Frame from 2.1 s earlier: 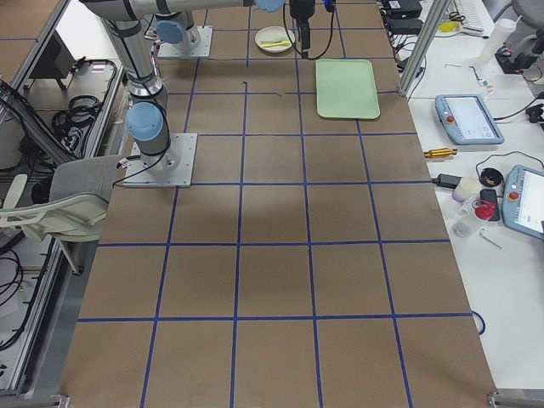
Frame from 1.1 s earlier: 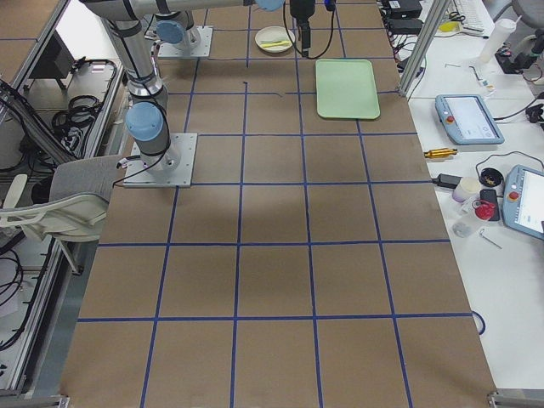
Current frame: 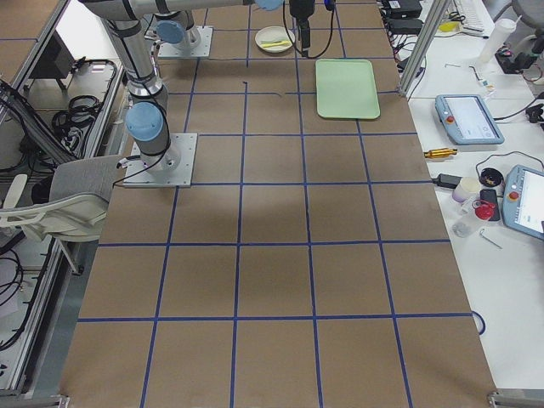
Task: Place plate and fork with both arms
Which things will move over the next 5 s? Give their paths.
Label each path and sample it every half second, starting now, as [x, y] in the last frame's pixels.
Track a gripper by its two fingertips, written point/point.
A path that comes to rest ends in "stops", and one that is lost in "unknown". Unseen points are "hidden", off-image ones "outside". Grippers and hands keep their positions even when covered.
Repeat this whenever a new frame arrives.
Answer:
cream round plate: [275, 39] [275, 39] [275, 39] [275, 39] [275, 39] [275, 39] [276, 40] [281, 42] [298, 47] [326, 58] [339, 81]
yellow plastic fork: [275, 43] [275, 43] [275, 43] [275, 43] [275, 43] [275, 43] [277, 44] [281, 47] [298, 52] [325, 63] [338, 86]
pale green spoon: [273, 40] [273, 40] [273, 40] [273, 40] [273, 40] [273, 40] [275, 41] [279, 43] [295, 49] [323, 59] [336, 82]
robot's left gripper: outside outside outside outside [282, 5]/[284, 15] [274, 17]/[275, 25] [271, 26]/[272, 31] [274, 29]/[274, 30] [297, 31]/[297, 31] [326, 49]/[327, 49] [338, 69]/[338, 69]

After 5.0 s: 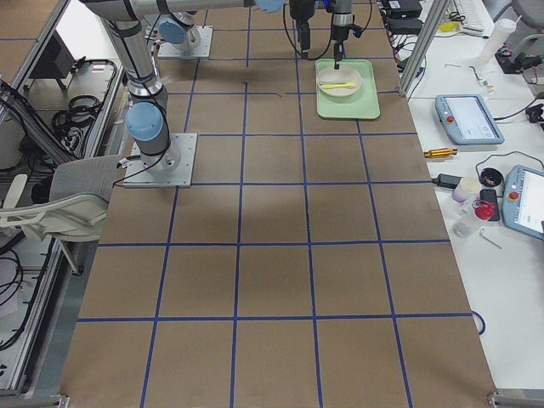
robot's left gripper: [338, 69]/[338, 69] [338, 57]/[339, 60] [317, 21]/[319, 30] outside/[299, 4] outside stops
robot's right gripper: [302, 43]/[305, 57] [302, 43]/[305, 58] [301, 43]/[305, 58] [301, 43]/[305, 58] [314, 51]/[316, 65] [334, 67]/[337, 81] [337, 76]/[338, 89] [333, 82]/[334, 88] [331, 82]/[332, 89] [331, 85]/[331, 90] [332, 82]/[333, 86]

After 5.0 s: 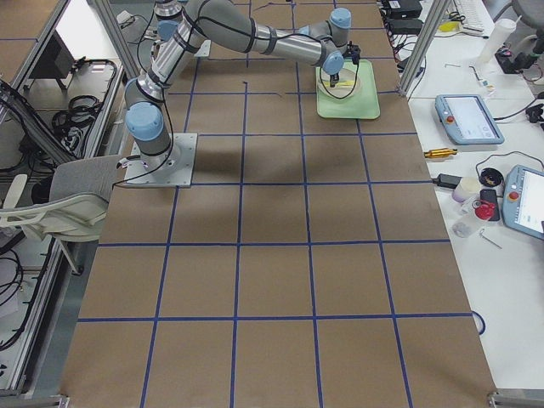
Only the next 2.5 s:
yellow plastic fork: [338, 83] [338, 92] [338, 101] [338, 108] stops
robot's right gripper: [332, 82]/[333, 86] [337, 93]/[338, 96] [332, 106]/[333, 110] [329, 87]/[333, 100] [314, 56]/[319, 71] [294, 47]/[298, 62]

